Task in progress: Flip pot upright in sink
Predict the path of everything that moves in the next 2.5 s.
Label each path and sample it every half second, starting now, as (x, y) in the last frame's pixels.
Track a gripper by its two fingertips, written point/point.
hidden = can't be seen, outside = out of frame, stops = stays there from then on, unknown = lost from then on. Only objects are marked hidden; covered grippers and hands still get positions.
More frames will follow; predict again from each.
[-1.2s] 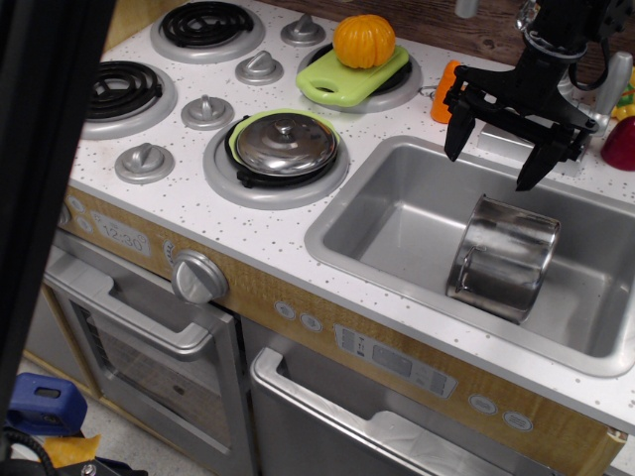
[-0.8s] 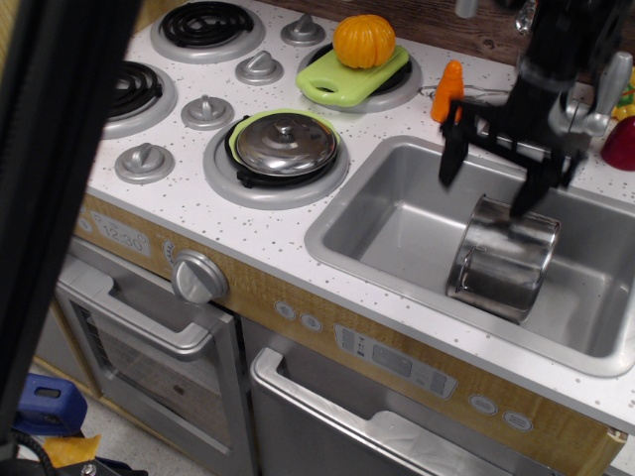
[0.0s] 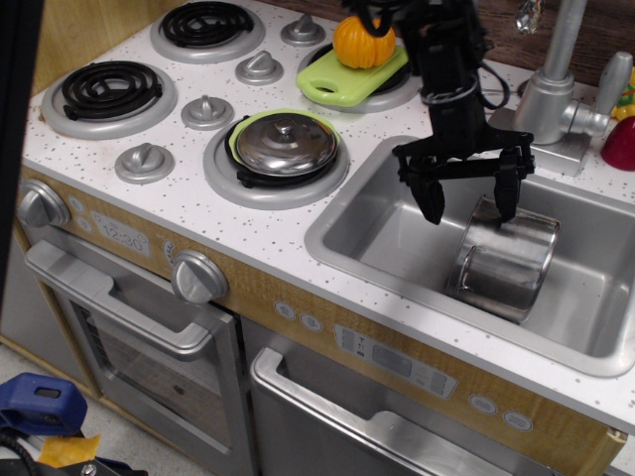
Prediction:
steel pot: (503, 259) (503, 259) (503, 263) (499, 272) (464, 257) (430, 242)
black gripper: (436, 222)/(505, 221) (430, 219)/(496, 198) (459, 239)/(522, 209) (481, 255)/(531, 229) (473, 241)/(507, 225) (464, 228)/(483, 221)

